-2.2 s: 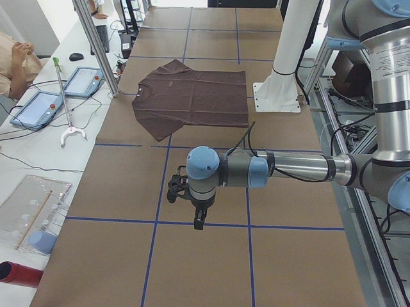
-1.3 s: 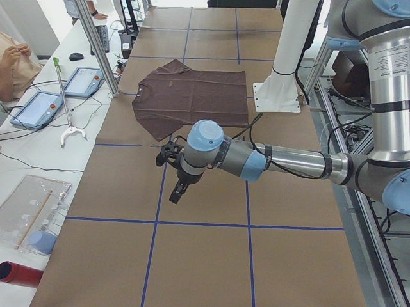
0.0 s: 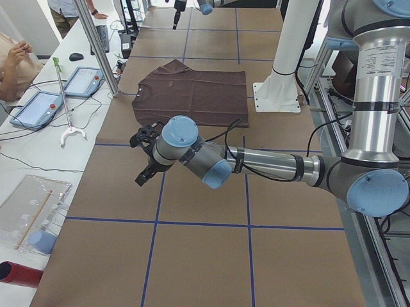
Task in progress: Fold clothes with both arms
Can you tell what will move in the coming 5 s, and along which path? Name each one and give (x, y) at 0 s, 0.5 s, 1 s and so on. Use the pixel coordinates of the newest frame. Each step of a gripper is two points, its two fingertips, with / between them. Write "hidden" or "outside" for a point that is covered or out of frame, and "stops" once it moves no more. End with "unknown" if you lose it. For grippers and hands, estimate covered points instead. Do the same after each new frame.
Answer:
robot's left gripper: (142, 181)/(159, 165) (141, 180)/(159, 164) (142, 180)/(159, 165) (142, 181)/(160, 165) (142, 181)/(160, 166) (143, 182)/(160, 166) (143, 182)/(160, 166) (143, 181)/(160, 166) (140, 176)/(159, 162) (142, 150)/(158, 137) (141, 132)/(154, 119)
robot's right gripper: (174, 31)/(175, 27) (171, 54)/(173, 49) (174, 61)/(175, 57) (175, 63)/(176, 59) (175, 63)/(176, 61) (172, 62)/(172, 62) (170, 66)/(170, 66) (170, 74)/(170, 74) (164, 72)/(167, 67) (157, 49)/(159, 42) (163, 24)/(162, 19)

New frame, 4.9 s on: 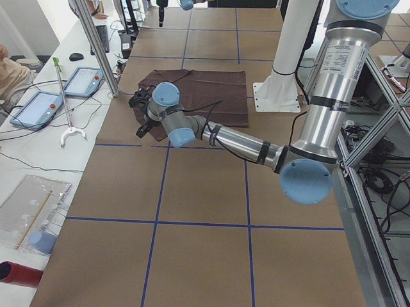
robot's left gripper: (142, 134)/(155, 121) (142, 128)/(151, 115) (142, 130)/(147, 119) (146, 133)/(149, 124) (150, 139)/(152, 131) (154, 141)/(156, 134) (157, 141)/(158, 135) (157, 140)/(158, 136) (158, 132)/(158, 132) (161, 114)/(162, 114) (164, 109)/(164, 108)
robot's right gripper: (161, 27)/(161, 21) (171, 13)/(170, 9) (182, 8)/(181, 3) (185, 7)/(184, 2) stops

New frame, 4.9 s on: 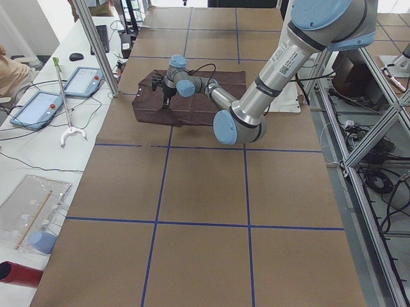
robot's left gripper: (164, 109)/(164, 108) (164, 109)/(164, 108) (167, 104)/(170, 96) (177, 99)/(181, 87) (185, 96)/(190, 84) (202, 97)/(205, 84) (222, 107)/(221, 95) (238, 116)/(236, 109) (243, 123)/(240, 116) (246, 126)/(243, 119) (247, 127)/(245, 121)
robot's right gripper: (185, 6)/(184, 2) (185, 6)/(184, 2) (186, 6)/(185, 2) (193, 10)/(192, 7) (200, 16)/(201, 13) (209, 30)/(212, 28) (222, 48)/(225, 46) (230, 61)/(233, 57) stops

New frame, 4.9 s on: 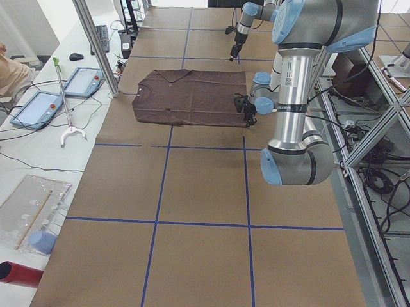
dark brown T-shirt: (191, 98) (191, 98) (191, 98) (191, 98) (191, 98) (190, 98) (190, 98) (190, 98) (192, 97) (198, 96) (203, 95)
robot's left gripper: (247, 127)/(245, 121) (247, 127)/(245, 121) (247, 127)/(245, 122) (246, 123)/(246, 123) (245, 120)/(245, 120) (243, 120)/(243, 120) (241, 119)/(241, 119) (241, 119)/(241, 119) (242, 116)/(242, 116) (254, 95)/(254, 95) (248, 87)/(248, 87)
robot's right gripper: (231, 62)/(235, 58) (231, 62)/(235, 58) (231, 62)/(235, 59) (231, 62)/(235, 59) (234, 67)/(237, 64) (240, 73)/(244, 69) (243, 75)/(246, 71) (244, 74)/(245, 73) (243, 71)/(243, 71) (250, 50)/(250, 50) (245, 40)/(245, 40)

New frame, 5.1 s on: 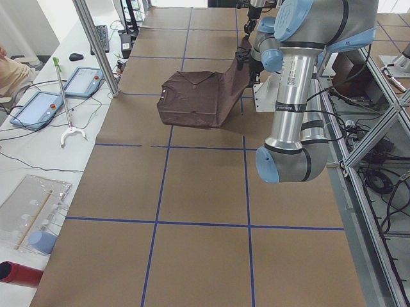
dark brown T-shirt: (204, 95) (197, 97) (191, 98) (190, 99) stops
robot's left gripper: (245, 87)/(245, 87) (209, 90)/(209, 89) (185, 97)/(185, 97) (173, 107)/(173, 107) (168, 115)/(168, 115) (165, 121)/(165, 121) (165, 120)/(167, 116) (177, 123)/(182, 112) (201, 129)/(202, 119) (211, 127)/(211, 121) (212, 125)/(212, 122)
robot's right gripper: (243, 40)/(243, 40) (220, 41)/(220, 41) (200, 49)/(200, 49) (189, 59)/(189, 59) (180, 64)/(180, 64) (178, 65)/(179, 64) (177, 67)/(180, 65) (177, 62)/(182, 56) stops

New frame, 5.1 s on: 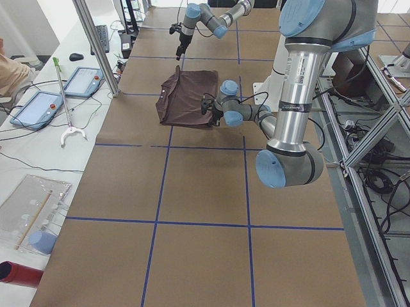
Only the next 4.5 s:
dark brown T-shirt: (188, 99) (188, 99) (188, 99) (188, 99) (188, 99) (188, 99) (187, 101) (180, 104) (169, 108) (158, 112)
robot's left gripper: (212, 125)/(212, 123) (211, 124)/(211, 123) (208, 128)/(208, 119) (204, 127)/(204, 120) (203, 126)/(203, 119) (203, 126)/(203, 121) (198, 126)/(198, 125) (170, 132)/(170, 131) (135, 129)/(135, 128) (126, 125)/(129, 120)

